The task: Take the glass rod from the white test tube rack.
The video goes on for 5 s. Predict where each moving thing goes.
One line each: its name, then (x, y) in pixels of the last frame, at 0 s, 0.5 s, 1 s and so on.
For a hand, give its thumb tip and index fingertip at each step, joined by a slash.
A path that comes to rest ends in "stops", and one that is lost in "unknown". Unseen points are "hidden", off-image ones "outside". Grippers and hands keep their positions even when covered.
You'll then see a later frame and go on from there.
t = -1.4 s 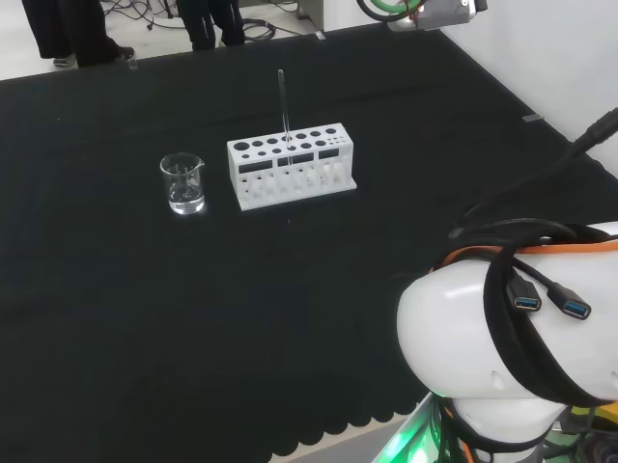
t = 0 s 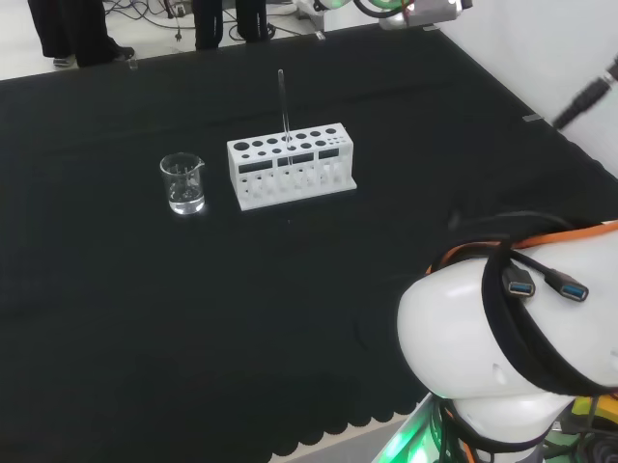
clear glass rod: (287, 128) (287, 128) (287, 128) (287, 128) (287, 128) (287, 128) (287, 128) (288, 128) (290, 128) (290, 118) (288, 99)
five-fingered robot hand: (320, 5)/(317, 2) (304, 8)/(301, 4) (289, 11)/(286, 7) (277, 29)/(271, 24) (271, 48)/(265, 43) (276, 70)/(269, 65) (281, 88)/(274, 83) (285, 87)/(278, 82) (289, 85)/(282, 81) (292, 75)/(283, 71) (289, 65)/(280, 61)

